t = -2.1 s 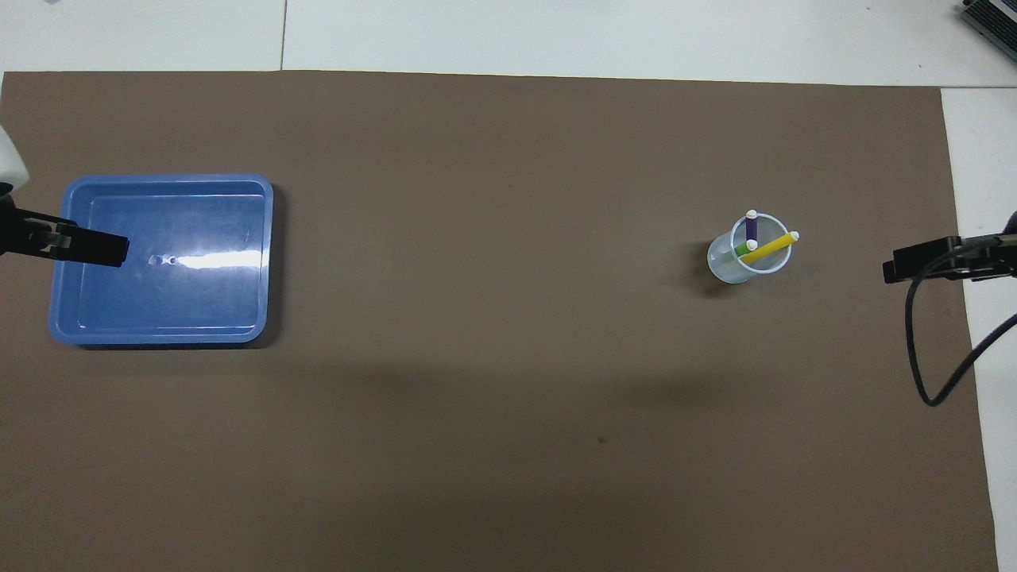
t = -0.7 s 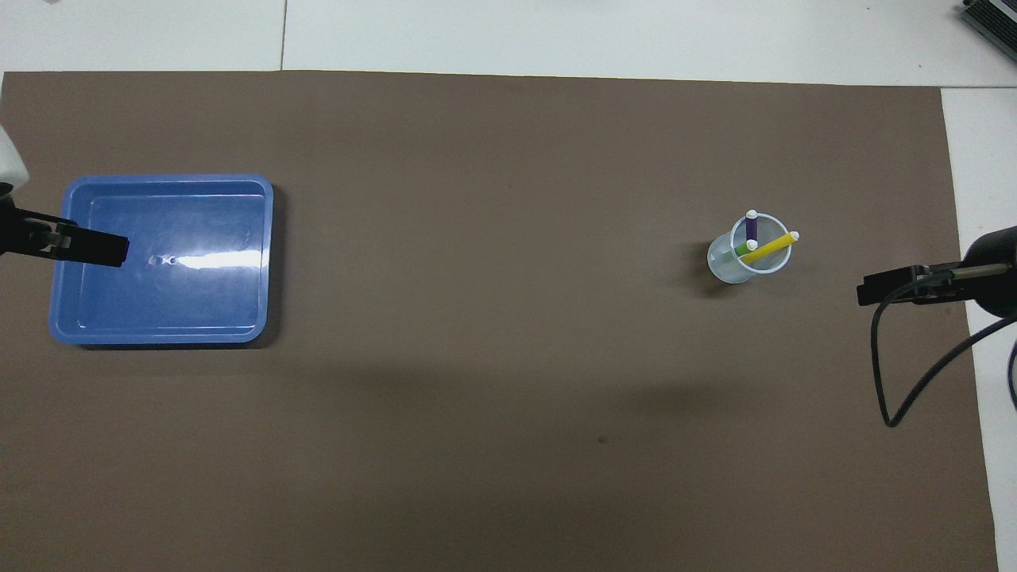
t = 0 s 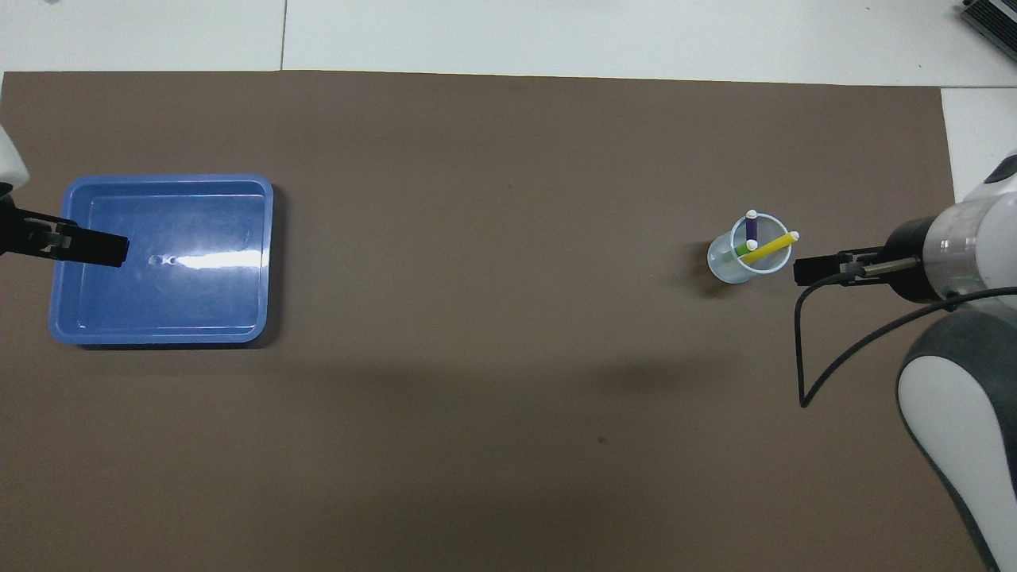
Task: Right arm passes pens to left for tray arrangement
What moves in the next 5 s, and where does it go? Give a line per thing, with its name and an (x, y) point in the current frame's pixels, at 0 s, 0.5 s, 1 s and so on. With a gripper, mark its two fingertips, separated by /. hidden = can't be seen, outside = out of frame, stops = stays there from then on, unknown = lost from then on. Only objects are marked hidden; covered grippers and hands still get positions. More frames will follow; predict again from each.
robot's right gripper: (876, 267)/(800, 274) (843, 261)/(772, 271) (811, 234)/(761, 254) (796, 241)/(762, 258) (789, 222)/(756, 239) (771, 231)/(740, 246) (753, 238)/(723, 251) (763, 239)/(734, 252) (758, 246)/(735, 257) (751, 250)/(741, 254) (765, 241)/(755, 246)

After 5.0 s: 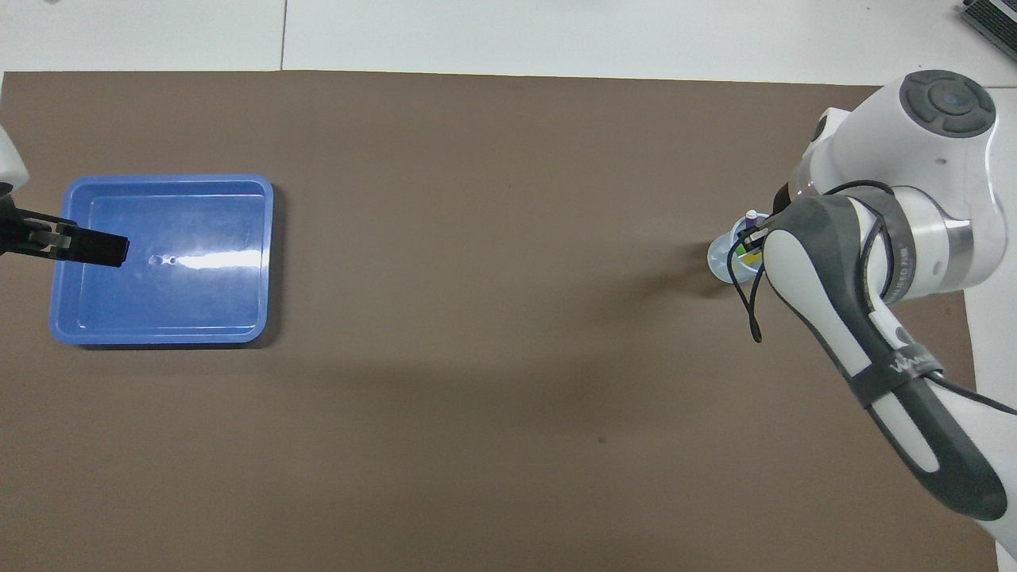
green pen: (747, 248) (772, 235) (690, 226) (605, 217) (498, 208) (436, 192) (396, 197) (394, 200) (390, 210) stops
robot's left gripper: (115, 249)/(21, 229) (115, 249)/(21, 229) (115, 249)/(21, 229) (92, 248)/outside (108, 203)/(15, 187) (112, 238)/(30, 230) (103, 209)/(16, 189) (120, 208)/(47, 210) (202, 194)/(183, 265) (299, 187)/(300, 255) (360, 199)/(363, 241)
robot's right gripper: (762, 243)/(752, 248) (809, 213)/(797, 219) (756, 211)/(743, 216) (623, 221)/(610, 218) (502, 210)/(493, 198) (438, 200)/(431, 185) (407, 201)/(402, 185) (406, 202)/(402, 186) (400, 219)/(395, 203) stops

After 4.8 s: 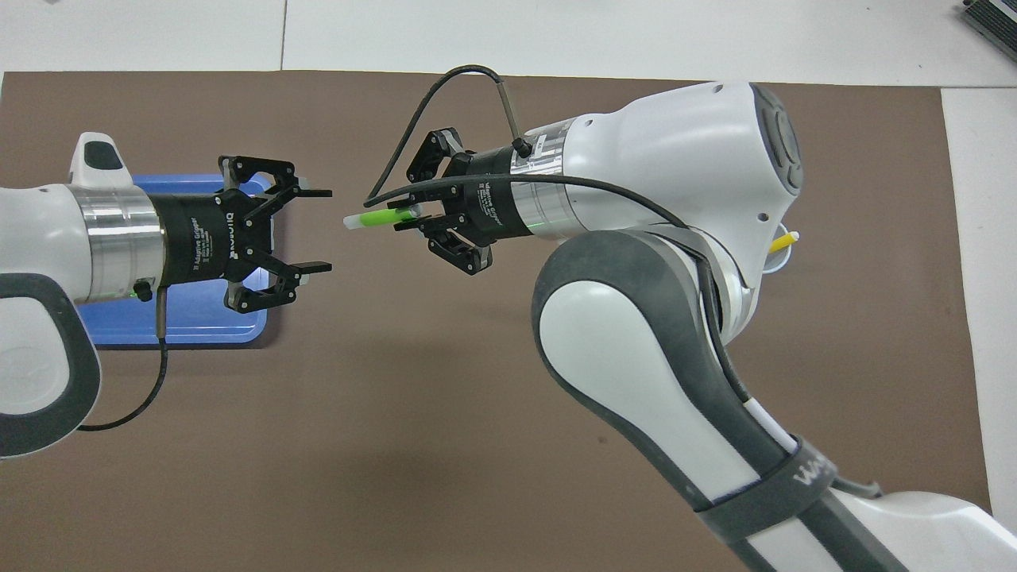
green pen: (389, 216) (389, 216) (389, 214) (388, 214) (382, 216) (342, 232) (311, 256) (260, 275) (190, 285) (136, 277) (125, 267)
robot's left gripper: (341, 195)/(342, 251) (361, 185)/(367, 229) (363, 193)/(367, 221) (372, 188)/(377, 224) (381, 200)/(383, 217) (342, 218)/(341, 232) (314, 233)/(311, 245) (266, 262)/(257, 268) (204, 273)/(193, 274) (144, 268)/(131, 267) (126, 259)/(114, 258)
robot's right gripper: (399, 222)/(395, 207) (399, 222)/(395, 207) (402, 218)/(398, 202) (400, 221)/(395, 206) (399, 221)/(394, 205) (401, 261)/(384, 226) (473, 285)/(421, 218) (544, 286)/(475, 256) (708, 240)/(641, 247) (814, 222)/(753, 240) (840, 230)/(790, 250)

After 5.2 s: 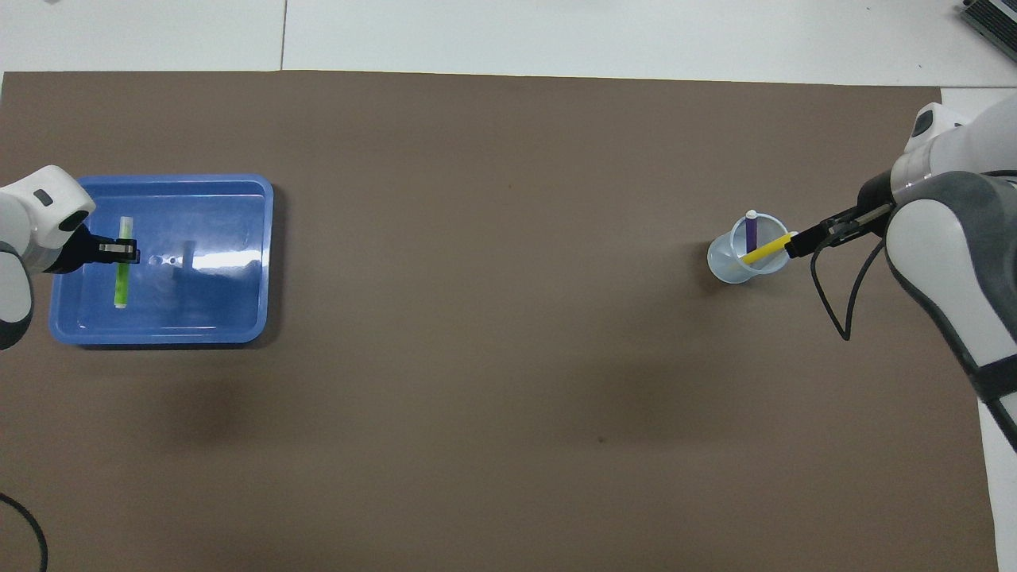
robot's left gripper: (140, 249)/(129, 249) (130, 257)/(119, 257) (119, 262)/(106, 262) (136, 261)/(86, 260) (132, 241)/(73, 240) (129, 219)/(66, 215) (124, 202)/(57, 199) (134, 203)/(68, 204) (153, 212)/(86, 223) (167, 221)/(103, 241) (173, 224)/(110, 246)
robot's right gripper: (840, 233)/(794, 253) (830, 230)/(799, 244) (820, 233)/(793, 244) (803, 227)/(782, 236) (793, 227)/(775, 235) (786, 229)/(772, 235) (784, 231)/(770, 238) (784, 232)/(771, 238) (788, 237)/(775, 243) (797, 235)/(783, 241) (797, 237)/(784, 243)

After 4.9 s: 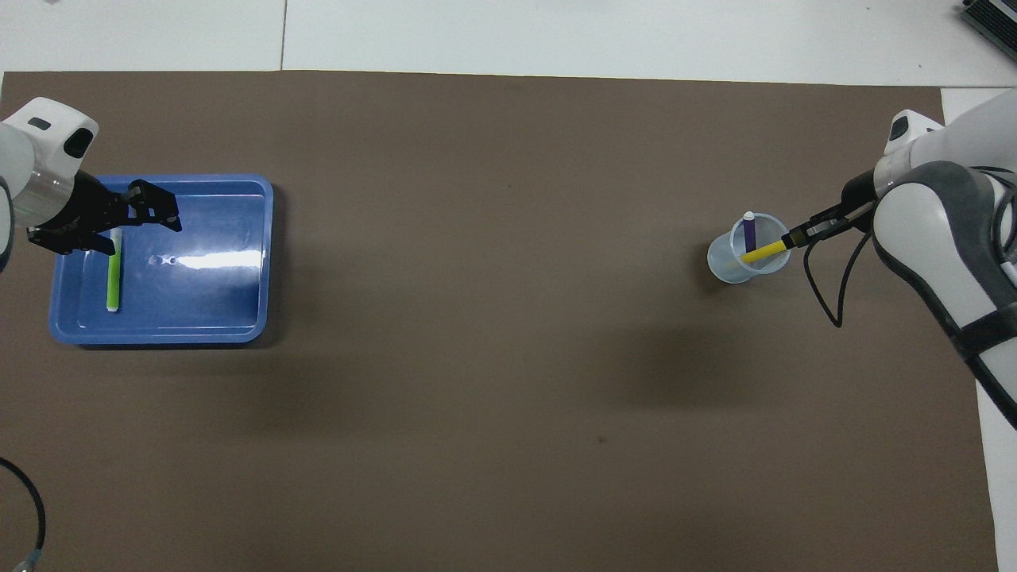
yellow pen: (764, 251) (763, 251) (762, 251) (761, 251) (756, 249) (757, 247) (768, 235) (794, 226) (790, 218) (766, 212) (731, 211)
robot's left gripper: (172, 224)/(110, 246) (176, 226)/(113, 249) (177, 228)/(114, 253) (176, 228)/(114, 253) (176, 228)/(114, 253) (183, 228)/(122, 254) (193, 230)/(134, 260) (220, 235)/(166, 276) (249, 234)/(206, 289) (295, 228)/(263, 293) (317, 229)/(287, 296)
robot's right gripper: (798, 237)/(784, 243) (794, 241)/(782, 246) (791, 242)/(782, 246) (789, 243)/(780, 247) (779, 242)/(769, 247) (787, 237)/(778, 242) (796, 224)/(786, 230) (846, 215)/(833, 223) (834, 212)/(820, 217) (815, 207)/(801, 210) (777, 209)/(763, 210)

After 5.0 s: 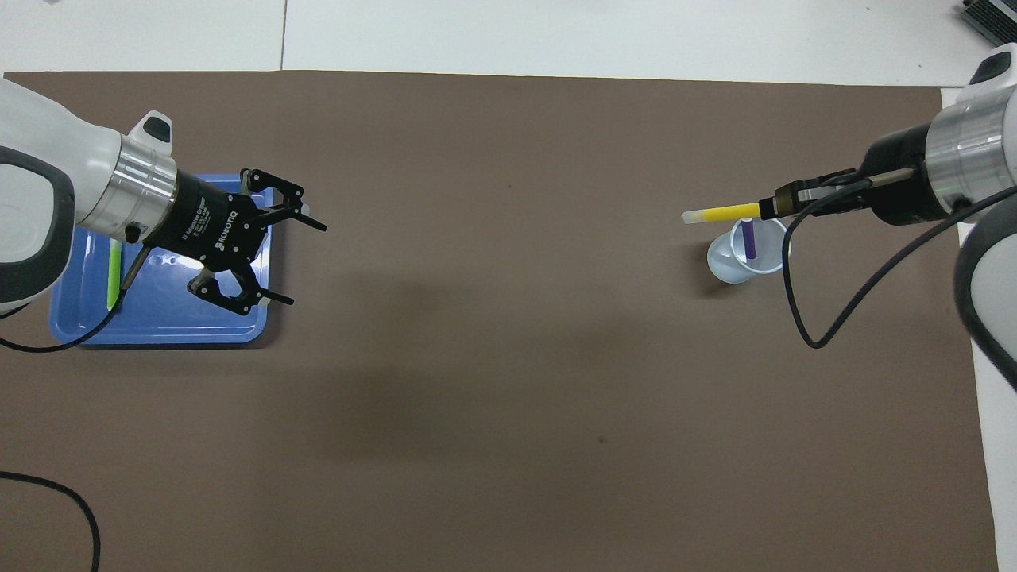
yellow pen: (729, 211) (694, 218) (669, 218) (657, 217) (619, 220) (539, 224) (469, 225) (417, 231) stops
robot's left gripper: (318, 229)/(288, 296) (348, 222)/(323, 291) (352, 221)/(328, 292) (352, 221)/(328, 292) (352, 221)/(328, 292) (352, 222)/(328, 292) (367, 201)/(353, 275) (401, 174)/(401, 250) (410, 176)/(411, 249) (437, 213)/(434, 259) (421, 207)/(419, 250)
robot's right gripper: (776, 209)/(763, 210) (737, 214)/(724, 215) (712, 216)/(698, 216) (701, 214)/(687, 214) (667, 223)/(653, 222) (578, 226)/(563, 223) (502, 230)/(487, 225) (445, 238)/(430, 233) stops

